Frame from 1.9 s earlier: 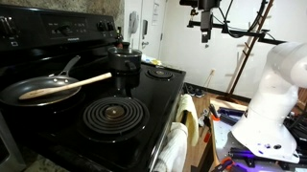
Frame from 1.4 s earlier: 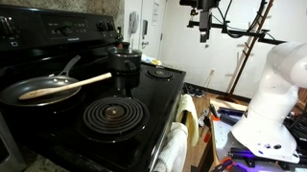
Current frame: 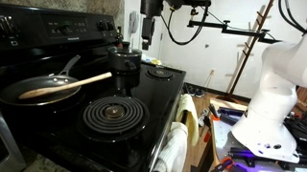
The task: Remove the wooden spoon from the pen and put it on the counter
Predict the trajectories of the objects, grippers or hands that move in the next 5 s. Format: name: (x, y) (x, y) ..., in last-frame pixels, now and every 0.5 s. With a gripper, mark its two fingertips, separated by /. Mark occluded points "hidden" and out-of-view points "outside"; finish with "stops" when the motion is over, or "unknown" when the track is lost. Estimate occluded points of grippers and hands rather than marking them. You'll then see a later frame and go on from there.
wooden spoon: (64, 87) (64, 87) (64, 87) (64, 87) (64, 87) (64, 87) (64, 87) (62, 86) (59, 65) (76, 49) (97, 39)
gripper: (149, 46)/(145, 50) (137, 48)/(137, 52) (118, 55)/(122, 58) (108, 60)/(114, 65) (105, 68)/(111, 75) (101, 76)/(107, 83) (98, 79)/(101, 84) (99, 80)/(100, 82) (97, 66)/(97, 68) (109, 47)/(108, 48) (126, 45)/(125, 46)

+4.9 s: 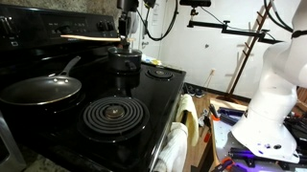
wooden spoon: (94, 39) (110, 44) (103, 46) (102, 49) (97, 62) (93, 89) (84, 103) (57, 140) (52, 159) (51, 160) hidden
gripper: (124, 44)/(123, 45) (136, 48)/(135, 49) (138, 51)/(139, 51) (140, 52)/(142, 53) (140, 58)/(144, 59) (140, 74)/(147, 74) (139, 76)/(146, 77) (112, 105)/(121, 107) (87, 135)/(96, 139) (85, 136)/(94, 139) (68, 158)/(80, 161)

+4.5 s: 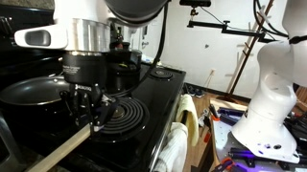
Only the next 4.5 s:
gripper: (86, 135)/(95, 139) (69, 156)/(80, 159) outside outside outside outside (54, 160)/outside (86, 147)/(111, 165) (112, 107)/(127, 125) (117, 91)/(121, 106)

